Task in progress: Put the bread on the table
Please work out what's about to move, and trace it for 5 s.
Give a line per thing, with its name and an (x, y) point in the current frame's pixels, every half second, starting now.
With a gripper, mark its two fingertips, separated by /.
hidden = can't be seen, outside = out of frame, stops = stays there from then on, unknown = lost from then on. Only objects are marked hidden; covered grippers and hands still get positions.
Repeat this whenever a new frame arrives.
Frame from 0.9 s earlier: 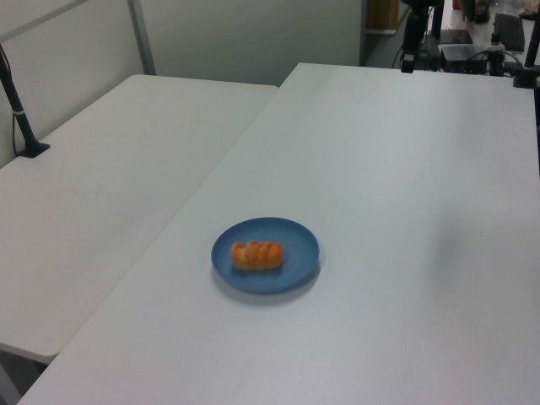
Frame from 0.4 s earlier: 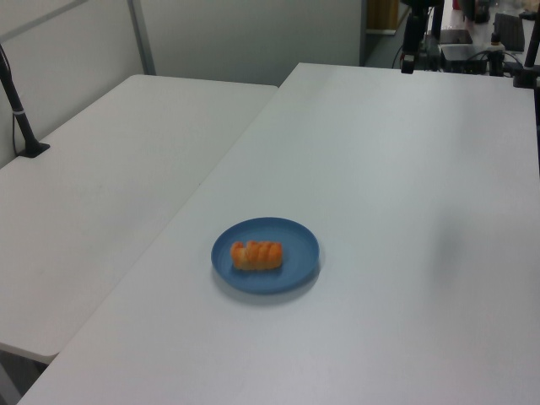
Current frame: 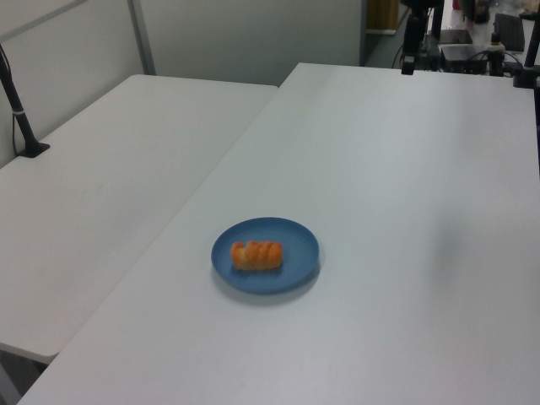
orange bread roll: (256, 256) (256, 256) (256, 256) (256, 256) (256, 256) (256, 256) (256, 256) (256, 256) (253, 251) (260, 189) (285, 123)
gripper: (411, 61)/(406, 75) (406, 77)/(403, 92) (375, 107)/(375, 124) (312, 145)/(310, 164) (283, 177)/(278, 197) (268, 211)/(263, 235) (264, 233)/(261, 259) (268, 240)/(263, 266) (265, 248)/(262, 262) (259, 196)/(254, 207) (292, 122)/(287, 130)

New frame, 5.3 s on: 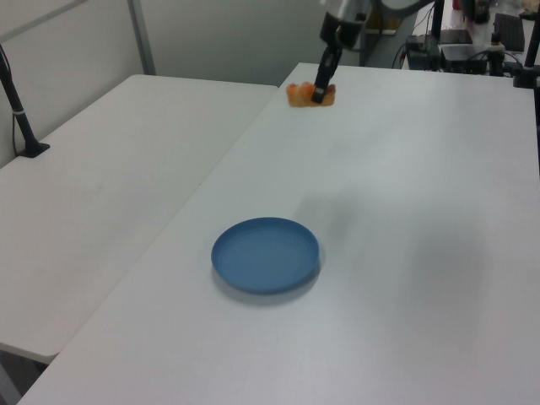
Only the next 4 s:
orange bread roll: (310, 94) (346, 73) (351, 77) (343, 100) (343, 109) stops
gripper: (319, 96)/(315, 103) (355, 73)/(351, 79) (358, 77)/(353, 84) (350, 98)/(345, 105) (351, 106)/(345, 115) (354, 80)/(343, 93) (398, 27)/(385, 32) (444, 10)/(429, 15) (448, 39)/(440, 48)

